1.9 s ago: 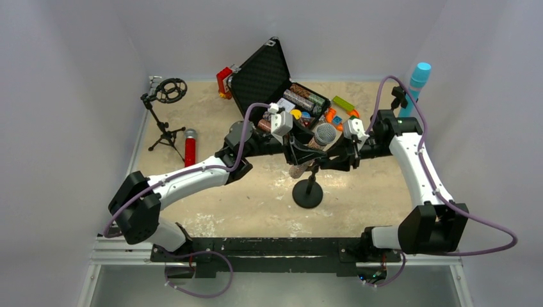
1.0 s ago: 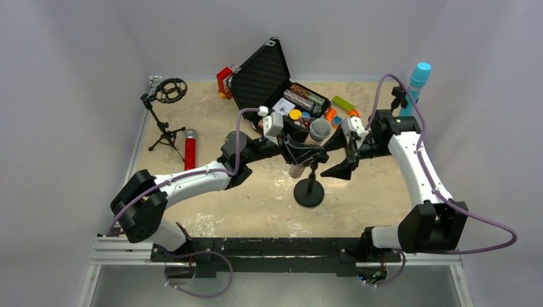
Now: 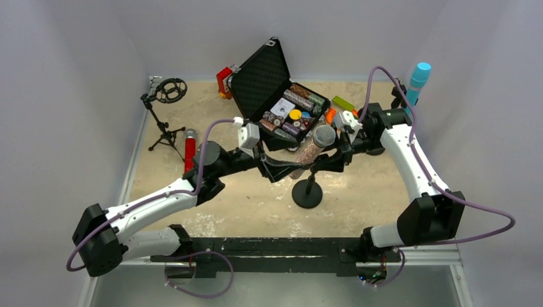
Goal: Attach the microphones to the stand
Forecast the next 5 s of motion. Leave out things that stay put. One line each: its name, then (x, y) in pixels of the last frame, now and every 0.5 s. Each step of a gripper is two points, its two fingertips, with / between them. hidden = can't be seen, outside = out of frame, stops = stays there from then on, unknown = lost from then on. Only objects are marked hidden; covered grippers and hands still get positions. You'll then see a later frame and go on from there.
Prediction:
glittery pink microphone: (312, 151) (318, 149) (342, 128) (371, 120) (395, 117) (405, 122) stops
black round-base microphone stand: (309, 184) (314, 181) (342, 166) (365, 163) (380, 162) stops
robot's left gripper: (297, 142)/(302, 163) (258, 156)/(268, 176) (247, 161)/(258, 180) (242, 161)/(255, 180) (240, 161)/(253, 180) (238, 162)/(252, 181) (234, 161)/(249, 181) (220, 149)/(240, 172) (208, 130)/(234, 150) (177, 125)/(207, 128) (158, 128)/(184, 123)
robot's right gripper: (313, 168)/(309, 154) (315, 168)/(312, 158) (339, 145)/(342, 136) (376, 131)/(382, 125) (386, 135)/(396, 127) (392, 144)/(412, 130) (405, 148)/(430, 134) (427, 134)/(463, 118) (380, 110)/(410, 77) (309, 160)/(314, 135) (303, 171)/(303, 146)

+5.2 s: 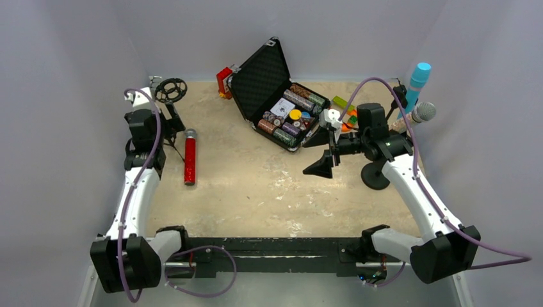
black tripod stand with ring mount: (166, 114) (165, 113) (167, 114) (170, 113) (213, 124) (261, 132) (267, 133) stops
robot's left gripper: (151, 123)/(176, 116) (146, 113)/(163, 108) (155, 108)/(159, 108) (143, 97)/(148, 96) (218, 103)/(222, 105) (257, 109)/(260, 111) (255, 112)/(267, 116) (239, 126)/(260, 134) (196, 138)/(218, 135) (185, 147)/(203, 144) (189, 155)/(203, 152)

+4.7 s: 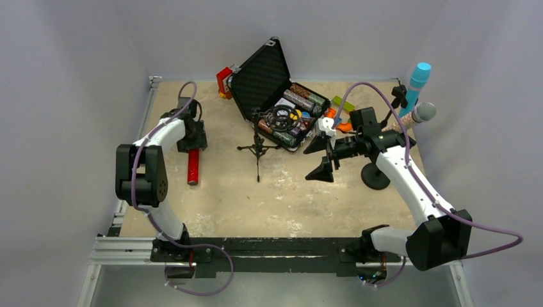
red microphone: (193, 157) (198, 156) (197, 146) (218, 117) (264, 88) (281, 82) (287, 82) (293, 94) (296, 100) stops
robot's left gripper: (188, 151)/(202, 149) (194, 155)/(203, 153) (193, 151)/(203, 149) (212, 115)/(221, 117) (268, 79)/(275, 86) (290, 80)/(297, 86) (291, 81)/(297, 87) (285, 96)/(293, 113) (300, 101)/(307, 116) (299, 98)/(307, 113) (299, 92)/(307, 109)
robot's right gripper: (306, 177)/(304, 153) (307, 177)/(305, 152) (311, 176)/(309, 150) (320, 170)/(320, 138) (295, 148)/(294, 118) (290, 139)/(288, 114) (286, 132)/(284, 123) (294, 143)/(291, 132) (295, 148)/(292, 137) stops

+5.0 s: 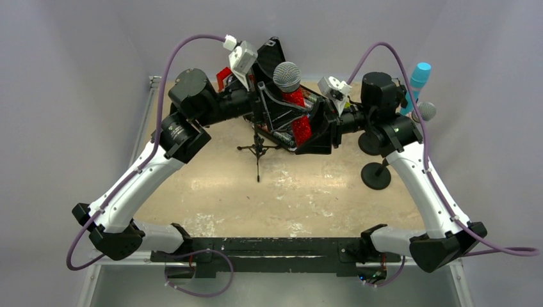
red microphone: (295, 103) (291, 101) (275, 79) (275, 74) (276, 76) (274, 80) (275, 81) (275, 81) (275, 82) (275, 84) (274, 107)
robot's left gripper: (299, 92)/(307, 109) (292, 97)/(298, 107) (269, 68)/(278, 76) (279, 61)/(289, 68) (278, 67)/(287, 73) (275, 72)/(283, 78) (276, 73)/(284, 80) (278, 74)/(285, 82) (277, 76)/(283, 83) (277, 78)/(283, 86) (277, 98)/(283, 105)
robot's right gripper: (295, 149)/(292, 138) (298, 156)/(293, 131) (310, 161)/(309, 134) (307, 168)/(306, 143) (307, 167)/(306, 142) (306, 167)/(305, 143) (302, 159)/(302, 135) (290, 140)/(293, 116) (285, 133)/(289, 113) (285, 133)/(288, 116) (284, 132)/(286, 119)

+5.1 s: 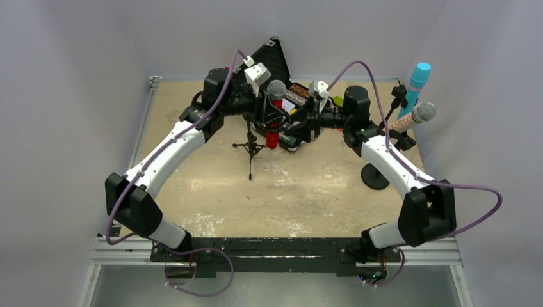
black tripod stand with ring mount: (260, 136) (260, 136) (260, 136) (260, 137) (258, 135) (256, 134) (244, 134) (205, 102) (200, 90) stops
red microphone: (274, 114) (273, 114) (272, 114) (272, 116) (271, 115) (269, 114) (255, 112) (210, 70) (205, 59) (209, 63) (209, 63)
robot's left gripper: (277, 106)/(282, 113) (275, 106)/(281, 113) (266, 104)/(279, 115) (242, 101)/(261, 119) (232, 131)/(251, 144) (244, 118)/(255, 125) (238, 121)/(239, 122) (191, 93)/(193, 93) (188, 81)/(190, 81) (180, 85)/(197, 83) (177, 102)/(201, 97)
robot's right gripper: (284, 132)/(286, 119) (283, 137)/(285, 119) (285, 142)/(286, 120) (288, 142)/(290, 119) (293, 147)/(296, 125) (300, 162)/(299, 136) (301, 169)/(299, 143) (301, 172)/(299, 146) (301, 172)/(299, 147) (302, 174)/(299, 148) (306, 173)/(305, 147)

